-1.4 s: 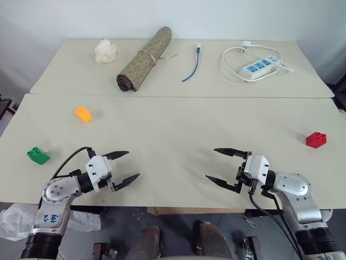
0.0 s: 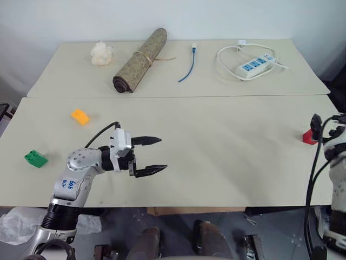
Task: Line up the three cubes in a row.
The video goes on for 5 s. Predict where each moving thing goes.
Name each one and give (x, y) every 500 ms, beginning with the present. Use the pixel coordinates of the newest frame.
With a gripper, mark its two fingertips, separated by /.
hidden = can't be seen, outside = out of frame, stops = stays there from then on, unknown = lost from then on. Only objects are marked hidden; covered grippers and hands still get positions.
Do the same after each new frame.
red toy brick: (312, 136) (312, 136) (251, 127) (204, 149) (194, 155) (195, 155) (198, 156) (197, 156) (197, 156) (198, 156) (195, 156)
green toy brick: (36, 159) (34, 160) (31, 162) (33, 159) (31, 160) (32, 159) (37, 156) (35, 157) (36, 156) (80, 127) (147, 147)
left gripper: (162, 140)/(168, 166) (160, 140)/(167, 166) (151, 144)/(159, 168) (137, 155)/(147, 178) (126, 153)/(139, 174) (65, 182)/(86, 186) (2, 206)/(31, 191) (11, 172)/(38, 161) (26, 154)/(42, 147) (72, 125)/(86, 127) (146, 140)/(150, 152)
right gripper: (341, 115)/(315, 114) (323, 132)/(303, 127) (253, 119)/(244, 129) (199, 142)/(198, 154) (190, 141)/(191, 163) (194, 141)/(195, 171) (202, 143)/(203, 175) (198, 143)/(199, 177) (196, 143)/(197, 178) (211, 141)/(208, 172) (235, 146)/(226, 175)

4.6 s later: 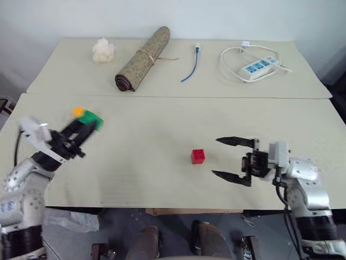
green toy brick: (91, 120) (161, 154) stops
yellow toy brick: (82, 114) (76, 117) (82, 114) (78, 116) (82, 114) (77, 116) (82, 114) (81, 115) (81, 115) (85, 115) (116, 135)
left gripper: (83, 117)/(97, 121) (162, 146)/(163, 159) (166, 146)/(165, 162) (81, 136)/(100, 146) (21, 172)/(47, 160) (51, 113)/(77, 106) (64, 103)/(86, 112) (68, 107)/(89, 115) (71, 112)/(91, 118) (80, 115)/(91, 118) (112, 132)/(117, 142)
right gripper: (215, 140)/(211, 171) (240, 147)/(229, 175) (236, 148)/(225, 177) (215, 137)/(208, 167) (206, 131)/(200, 162) (204, 132)/(198, 164) (208, 133)/(201, 163) (213, 133)/(204, 163) (217, 134)/(207, 163) (218, 135)/(209, 165) (222, 140)/(216, 171)

